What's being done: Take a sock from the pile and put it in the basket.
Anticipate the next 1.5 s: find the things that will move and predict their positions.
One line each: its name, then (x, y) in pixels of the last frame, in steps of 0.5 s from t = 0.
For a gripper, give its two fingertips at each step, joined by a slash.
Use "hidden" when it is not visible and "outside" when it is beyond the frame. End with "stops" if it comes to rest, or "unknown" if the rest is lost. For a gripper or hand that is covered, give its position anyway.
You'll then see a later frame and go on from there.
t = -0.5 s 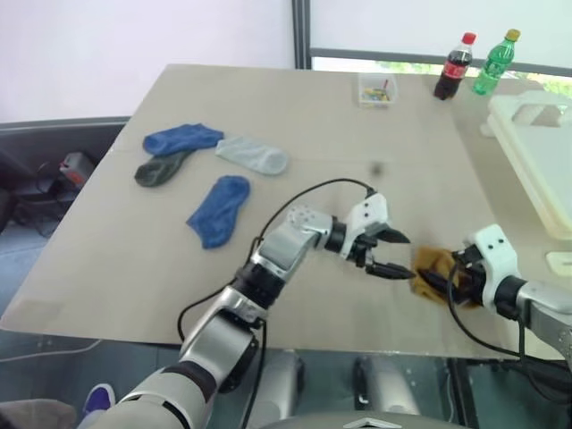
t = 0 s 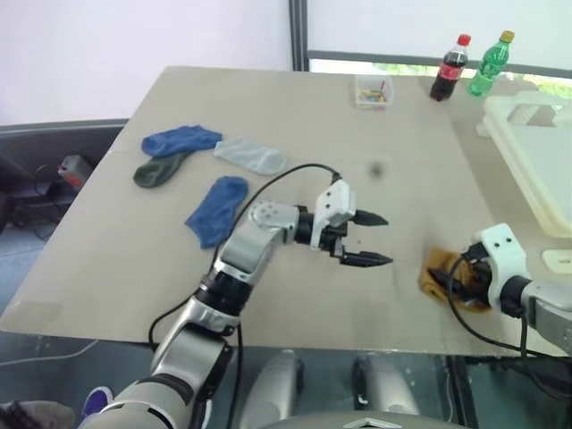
mustard brown sock: (452, 280) (449, 282) (528, 152) (549, 146)
left gripper: (389, 223)/(393, 260) (383, 220)/(389, 257) (394, 179)/(409, 216) (414, 140)/(436, 176)
right gripper: (428, 270)/(434, 272) (430, 271)/(435, 273) (517, 149)/(523, 146) (540, 147)/(547, 143)

